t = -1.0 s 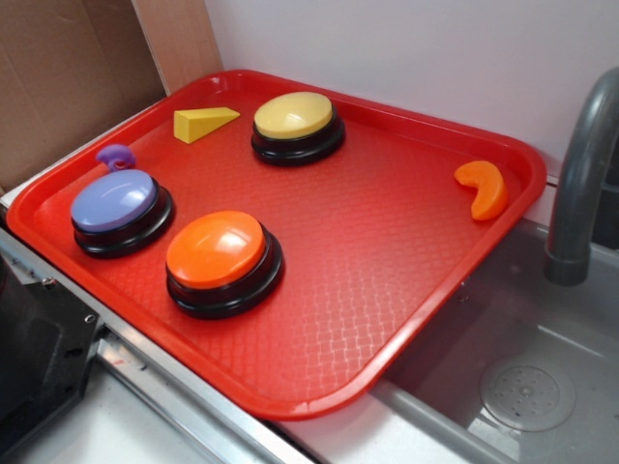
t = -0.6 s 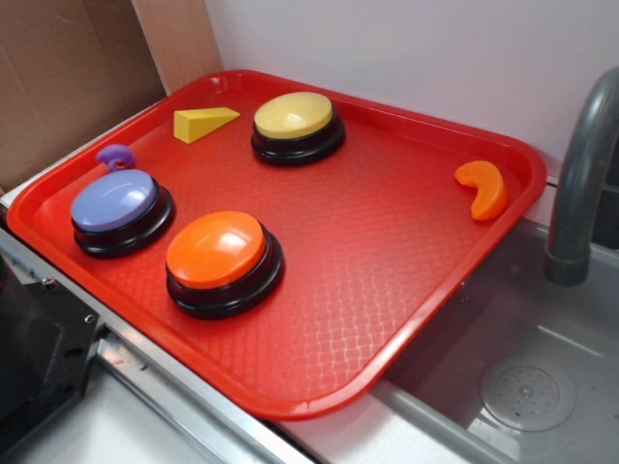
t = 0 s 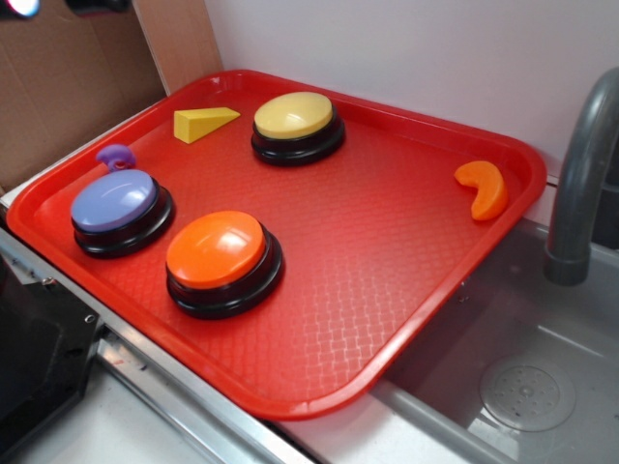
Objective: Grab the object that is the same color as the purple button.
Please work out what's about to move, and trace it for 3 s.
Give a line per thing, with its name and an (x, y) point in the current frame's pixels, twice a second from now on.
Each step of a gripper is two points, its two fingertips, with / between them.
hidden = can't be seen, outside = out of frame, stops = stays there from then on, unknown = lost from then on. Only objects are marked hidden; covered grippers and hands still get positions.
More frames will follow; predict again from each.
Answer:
small purple toy: (116, 159) (116, 159) (116, 159) (122, 157) (129, 154) (142, 139) (170, 101)
robot's right gripper: (34, 20)/(110, 15) (68, 78)/(143, 63) (87, 144)/(149, 123) (94, 169)/(150, 149) (105, 168)/(141, 154) (135, 125)/(166, 117) (182, 103)/(214, 102)

